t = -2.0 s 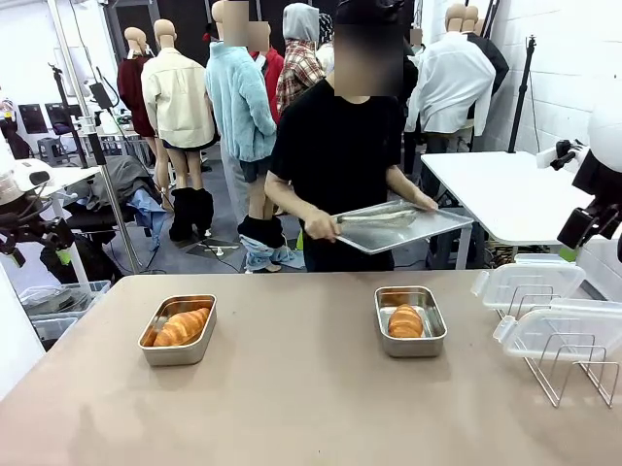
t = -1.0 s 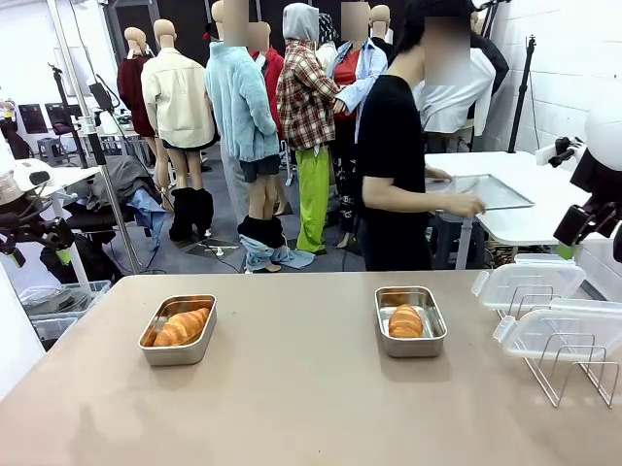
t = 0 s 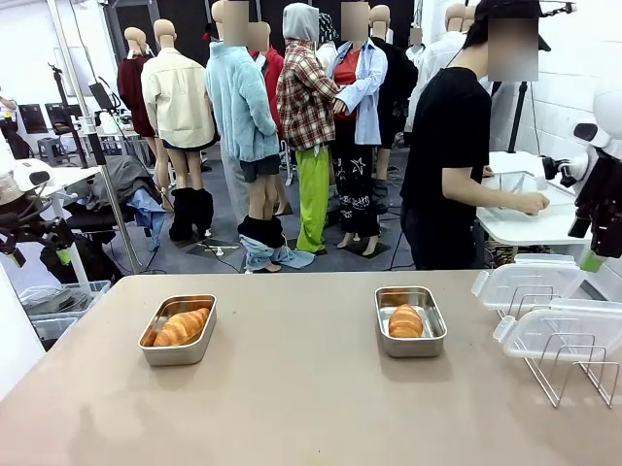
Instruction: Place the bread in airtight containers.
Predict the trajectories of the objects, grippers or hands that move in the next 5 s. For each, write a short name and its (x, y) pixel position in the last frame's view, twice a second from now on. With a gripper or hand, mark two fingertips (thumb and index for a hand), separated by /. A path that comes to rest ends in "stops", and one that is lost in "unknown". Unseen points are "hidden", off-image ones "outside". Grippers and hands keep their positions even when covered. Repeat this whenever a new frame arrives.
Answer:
hand on the left: (542, 196)/(546, 205) (535, 194)/(540, 202) (489, 210)/(492, 218) (397, 240)/(395, 249) (343, 252)/(340, 260) (319, 260)/(317, 268) (309, 268)/(306, 277) (290, 273)/(286, 282) (268, 276)/(265, 285) (265, 276)/(262, 285) (275, 277)/(272, 286)
hand on the right: (492, 172)/(488, 177) (492, 170)/(498, 171) (493, 175)/(502, 175) (470, 196)/(475, 201) (430, 226)/(435, 233) (420, 259)/(426, 265) (419, 270)/(424, 279) (407, 273)/(411, 281) (397, 275)/(400, 283) (393, 274)/(397, 283) (399, 275)/(403, 284)
robot's right gripper: (577, 239)/(588, 270) (576, 246)/(593, 276) (578, 245)/(595, 275) (578, 245)/(595, 275) (578, 245)/(595, 275) (578, 245)/(596, 275) (579, 245)/(596, 275) (579, 245)/(597, 275) (579, 245)/(597, 275) (579, 245)/(597, 275) (575, 263)/(593, 294)

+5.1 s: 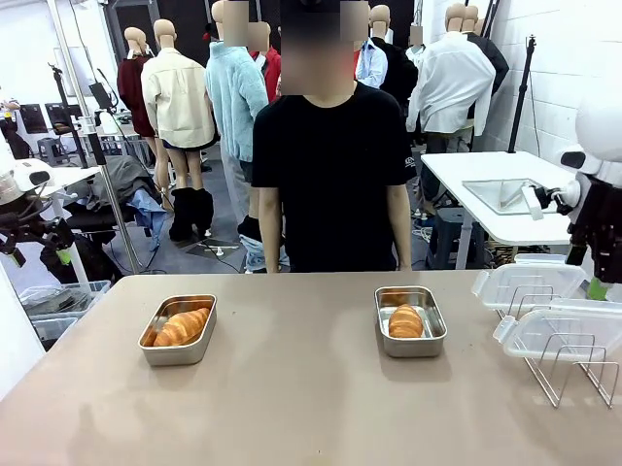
clear plastic lid: (566, 332) (566, 332) (566, 332) (566, 331) (566, 331) (566, 330) (566, 329) (563, 317) (557, 263) (515, 211) (467, 191)
hand on the left: (277, 277)/(274, 286) (289, 277)/(286, 286) (291, 276)/(288, 285) (291, 276)/(288, 285) (291, 276)/(288, 285) (292, 276)/(289, 285) (292, 276)/(289, 285) (292, 276)/(289, 285) (292, 276)/(289, 285) (304, 270)/(304, 279) (324, 260)/(329, 269)
hand on the right: (400, 275)/(404, 284) (411, 275)/(415, 284) stops
robot's right gripper: (574, 271)/(593, 302) (567, 286)/(586, 320) (558, 298)/(573, 331) (552, 311)/(564, 337) (554, 322)/(558, 330) (554, 321)/(555, 324) (554, 321)/(555, 324) (552, 310)/(554, 313) (550, 250)/(552, 253) (479, 178)/(478, 180) (449, 167)/(447, 167)

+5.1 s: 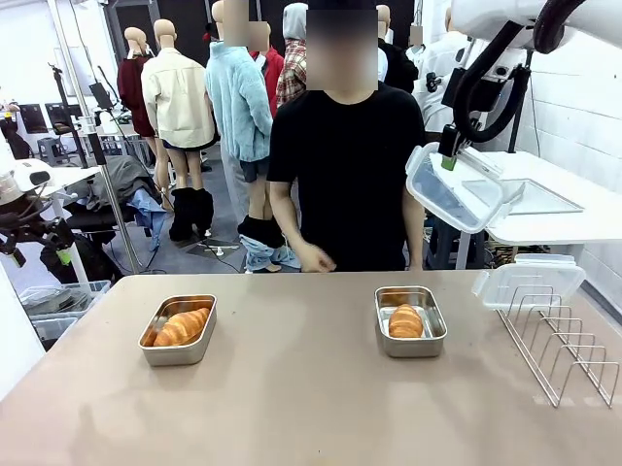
clear plastic lid: (458, 187) (460, 183) (460, 183) (455, 184) (407, 198) (328, 215) (297, 216) (287, 222) (291, 221) (307, 220) (325, 227)
hand on the left: (328, 258)/(334, 267) (395, 185)/(405, 187) (426, 172)/(441, 180) (422, 171)/(437, 178) (376, 185)/(395, 194) (303, 208)/(326, 220) (276, 212)/(299, 223) (267, 216)/(288, 227) (272, 215)/(292, 226) (290, 213)/(306, 224) (322, 209)/(324, 219)
hand on the right: (410, 274)/(414, 283) (408, 272)/(412, 282) (407, 271)/(411, 281) (409, 272)/(413, 281) (410, 273)/(414, 283) (406, 273)/(411, 283) (397, 272)/(401, 282) (392, 272)/(396, 282) (386, 268)/(390, 277) (366, 258)/(372, 266) (348, 202)/(350, 224)
robot's right gripper: (448, 168)/(446, 169) (449, 164)/(447, 165) (449, 165)/(447, 165) (447, 165)/(445, 165) (464, 157)/(456, 162) (518, 175)/(531, 189) (560, 210)/(597, 233) stops

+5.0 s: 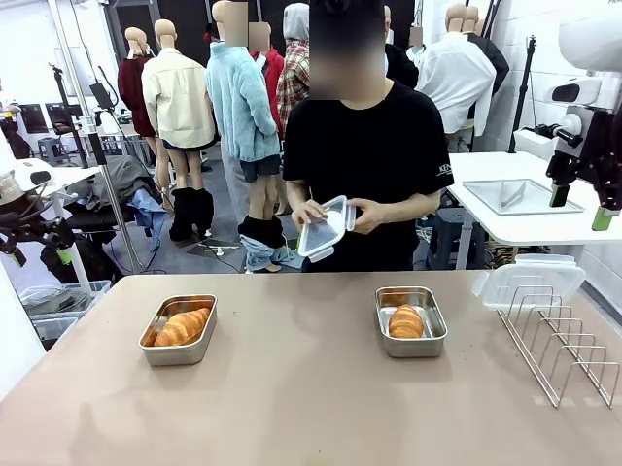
clear plastic lid: (325, 227) (253, 249) (180, 304) (182, 317) (198, 308) stops
rectangular steel container: (178, 330) (178, 330) (178, 330) (182, 327) (197, 318) stops
golden croissant: (181, 328) (181, 328) (181, 328) (184, 325) (199, 317) stops
hand on the left: (322, 209)/(324, 219) (229, 234)/(223, 247) (158, 291)/(141, 296) (161, 307)/(146, 315) (179, 296)/(165, 305) (172, 300)/(148, 324) (176, 305)/(164, 329) (192, 320)/(184, 338) (200, 327)/(188, 345) (233, 301)/(223, 314) (277, 267)/(272, 275)
hand on the right: (348, 202)/(350, 224) (284, 233)/(281, 252) (217, 295)/(223, 314) (212, 305)/(220, 324) (223, 301)/(234, 317) (215, 301)/(220, 326) (205, 309)/(203, 324) (207, 290)/(198, 301) (216, 286)/(204, 292) (284, 276)/(279, 283) (382, 265)/(387, 275)

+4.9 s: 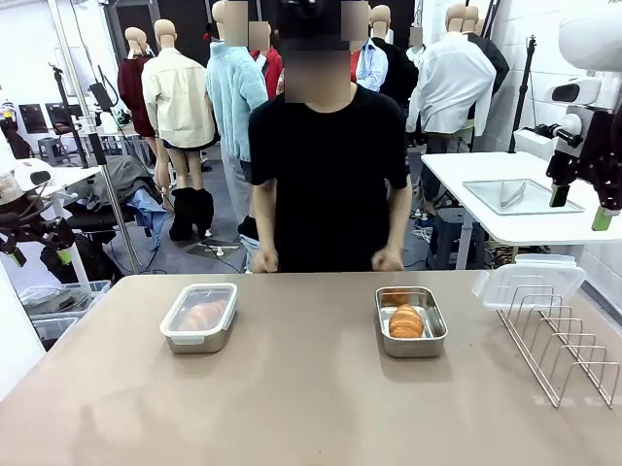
hand on the left: (274, 266)/(268, 274) (290, 272)/(286, 282) (256, 275)/(253, 285) (258, 276)/(255, 286) (272, 278)/(269, 288) (283, 279)/(280, 288) stops
hand on the right: (375, 262)/(380, 272) (410, 277)/(414, 285) (390, 274)/(394, 283) (390, 272)/(394, 282) (397, 275)/(401, 284) (404, 277)/(408, 286) stops
robot's right gripper: (559, 208)/(597, 230) (559, 208)/(597, 230) (559, 208)/(597, 230) (559, 208)/(597, 230) (552, 218)/(591, 239) (533, 250)/(564, 271) (525, 252)/(548, 275) (523, 252)/(539, 277) (522, 253)/(537, 278) (527, 253)/(541, 277) (528, 244)/(543, 268)

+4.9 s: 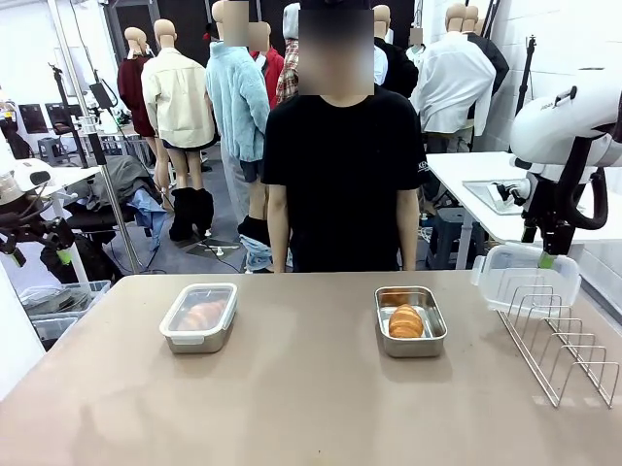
clear plastic lid: (529, 280) (529, 280) (529, 280) (529, 280) (529, 280) (528, 279) (528, 279) (528, 279) (528, 278) (530, 272) (535, 257)
robot's right gripper: (528, 244)/(543, 268) (530, 243)/(545, 266) (537, 224)/(551, 247) (526, 232)/(542, 251) (517, 243)/(534, 260) (513, 256)/(531, 271) (513, 261)/(528, 273) (518, 268)/(523, 272) stops

